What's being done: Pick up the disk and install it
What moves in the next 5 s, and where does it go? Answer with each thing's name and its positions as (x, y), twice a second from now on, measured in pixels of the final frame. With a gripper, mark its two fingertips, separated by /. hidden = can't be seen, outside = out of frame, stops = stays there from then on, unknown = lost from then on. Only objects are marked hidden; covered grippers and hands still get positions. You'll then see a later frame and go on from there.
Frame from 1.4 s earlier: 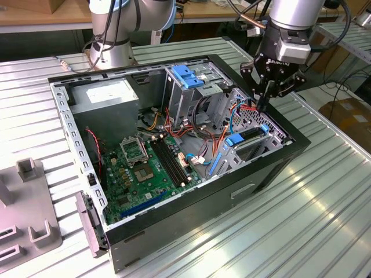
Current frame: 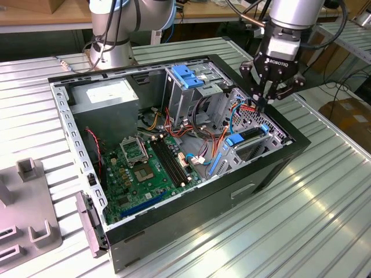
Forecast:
black SATA power connector with red wires: (258, 110) (257, 111) (256, 111) (256, 112) (254, 113) (252, 114) (251, 115) (250, 115) (252, 118) (253, 121) (254, 125)
black Robotiq gripper: (257, 111)/(261, 112) (256, 112)/(260, 113) (255, 113)/(259, 114) (254, 114)/(257, 115) (253, 115)/(256, 116) (251, 115)/(255, 117) (250, 117)/(253, 118) (249, 117)/(253, 119) (250, 119)/(254, 121) (251, 122)/(255, 124) (253, 125)/(256, 127)

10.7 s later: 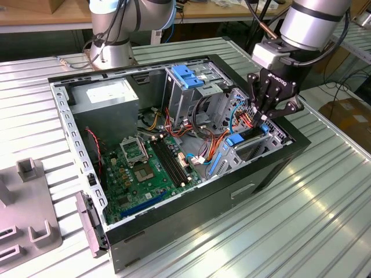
black Robotiq gripper: (253, 125)/(256, 127) (255, 119)/(260, 121) (255, 113)/(261, 116) (252, 108)/(258, 111) (248, 103)/(256, 106) (245, 98)/(253, 102) (244, 99)/(251, 102) (243, 101)/(249, 104) (242, 103)/(247, 105) (245, 106)/(249, 108) (247, 110)/(252, 112)

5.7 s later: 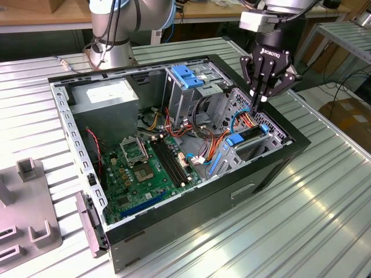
blue SATA data cable connector: (253, 112) (253, 114) (252, 115) (252, 117) (252, 118) (251, 118) (251, 118) (251, 120) (251, 122) stops
black Robotiq gripper: (251, 114)/(255, 116) (251, 116)/(255, 117) (251, 117)/(255, 119) (250, 119)/(255, 120) (250, 119)/(254, 121) (250, 119)/(254, 121) (249, 119)/(253, 121) (250, 122)/(254, 124) (250, 124)/(254, 126) stops

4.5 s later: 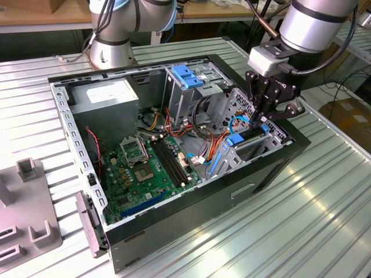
blue SATA data cable connector: (250, 124) (250, 124) (248, 125) (248, 126) (248, 127) (248, 128) (248, 129) (247, 130) stops
black Robotiq gripper: (249, 126)/(253, 127) (248, 126)/(252, 128) (247, 127)/(251, 129) (246, 128)/(250, 129) (246, 129)/(250, 131) (247, 129)/(251, 131) (247, 130)/(251, 132) stops

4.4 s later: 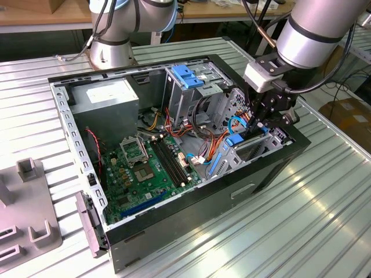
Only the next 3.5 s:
black Robotiq gripper: (245, 132)/(249, 134) (245, 132)/(249, 134) (245, 132)/(249, 134) (245, 133)/(249, 135) (246, 131)/(250, 133) (247, 130)/(252, 132) (248, 128)/(254, 131) (249, 126)/(256, 129)

